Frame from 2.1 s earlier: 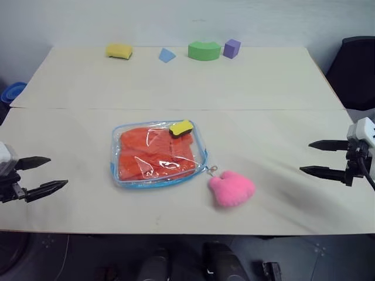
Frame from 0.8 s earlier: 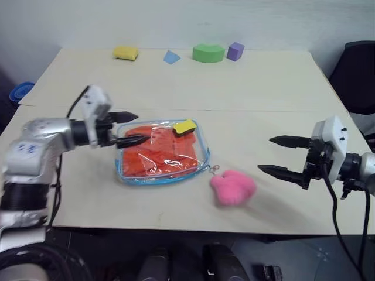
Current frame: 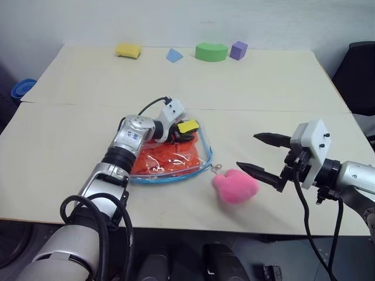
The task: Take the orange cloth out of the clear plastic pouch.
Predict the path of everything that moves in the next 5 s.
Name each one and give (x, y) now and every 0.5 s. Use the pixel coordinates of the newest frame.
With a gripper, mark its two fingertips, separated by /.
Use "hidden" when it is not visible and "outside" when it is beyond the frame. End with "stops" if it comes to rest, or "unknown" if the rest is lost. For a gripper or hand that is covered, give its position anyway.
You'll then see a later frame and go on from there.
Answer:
small yellow and black sponge: (188, 128) (158, 105) (46, 156) hidden hidden hidden hidden (43, 163) hidden hidden hidden
clear plastic pouch with blue trim: (165, 152) (160, 152) (170, 150) (167, 151) (163, 153) (162, 152) (165, 152) (173, 147) stops
orange cloth: (162, 151) (158, 152) (167, 149) (164, 150) (160, 151) (160, 151) (163, 150) (170, 147) (171, 145) stops
pink plush keychain: (235, 187) (231, 186) (240, 188) (237, 187) (233, 187) (232, 187) (234, 187) (236, 187) (235, 188) (234, 189) (219, 192)
left gripper: (189, 122)/(195, 138) (157, 101)/(166, 109) (39, 155)/(56, 151) (73, 156)/(87, 166) (115, 153)/(124, 178) (135, 162)/(140, 186) (140, 164)/(146, 179) (149, 163)/(152, 170) (149, 154)/(152, 168) (150, 145)/(152, 166) (167, 158)/(167, 179)
right gripper: (253, 136)/(236, 163) (234, 138)/(223, 169) (213, 145)/(211, 177) (223, 147)/(220, 178) (237, 151)/(231, 180) (241, 155)/(236, 185) (241, 161)/(239, 194) (242, 169)/(241, 201) (244, 177)/(240, 199) (246, 184)/(239, 197) (232, 190)/(227, 203)

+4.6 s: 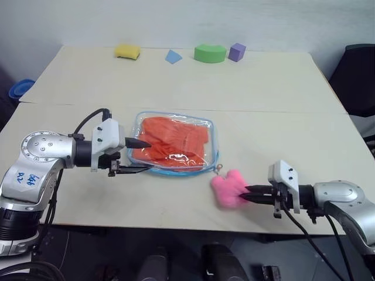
clear plastic pouch with blue trim: (173, 144) (173, 144) (173, 145) (171, 144) (169, 143) (170, 142) (183, 143) (191, 144) (192, 145) stops
orange cloth: (172, 143) (172, 143) (172, 142) (170, 142) (168, 141) (169, 141) (179, 142) (186, 143) (188, 143) stops
pink plush keychain: (231, 189) (216, 193) (200, 197) (198, 195) (194, 193) (181, 187) (137, 174) (114, 168) (125, 170) (129, 174) (130, 173)
left gripper: (152, 146)/(154, 167) (171, 161)/(170, 182) (190, 176)/(187, 197) (192, 187)/(189, 203) (186, 189)/(185, 201) (172, 185)/(172, 193) (125, 172)/(128, 179) (108, 156)/(112, 166) (136, 137)/(137, 157) (163, 153)/(162, 171) (167, 161)/(166, 166)
right gripper: (244, 187)/(238, 196) (229, 191)/(225, 205) (213, 194)/(211, 214) (212, 183)/(213, 199) (206, 170)/(208, 178) (206, 161)/(209, 165) (222, 160)/(224, 163) (233, 159)/(235, 168) (236, 161)/(237, 186) (237, 170)/(237, 201) (236, 174)/(236, 205)

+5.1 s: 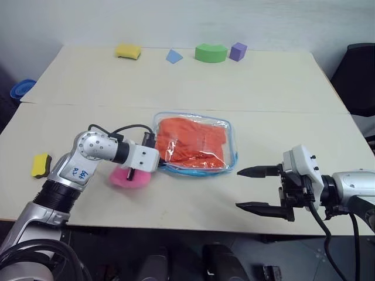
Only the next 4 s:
clear plastic pouch with blue trim: (194, 145) (205, 139) (204, 139) (204, 139) (203, 138) (205, 138) (203, 136) (201, 143) (202, 156)
orange cloth: (190, 143) (204, 139) (203, 139) (203, 139) (203, 138) (210, 144) (238, 167) (267, 171) (275, 147)
pink plush keychain: (130, 173) (161, 175) (162, 175) (160, 175) (159, 175) (163, 171) (161, 174) (155, 183) (154, 190)
left gripper: (166, 162)/(166, 165) (190, 146)/(192, 150) (190, 145)/(192, 149) (191, 144)/(193, 147) (192, 141)/(194, 145) (195, 132)/(197, 135) (188, 136)/(190, 139) (179, 157)/(181, 160) (180, 174)/(182, 177)
right gripper: (237, 174)/(236, 204) (214, 162)/(210, 174) (203, 155)/(202, 161) (199, 153)/(200, 160) (197, 151)/(199, 155) (202, 158)/(204, 161) (240, 181)/(242, 185) (274, 186)/(275, 189) (271, 163)/(269, 170)

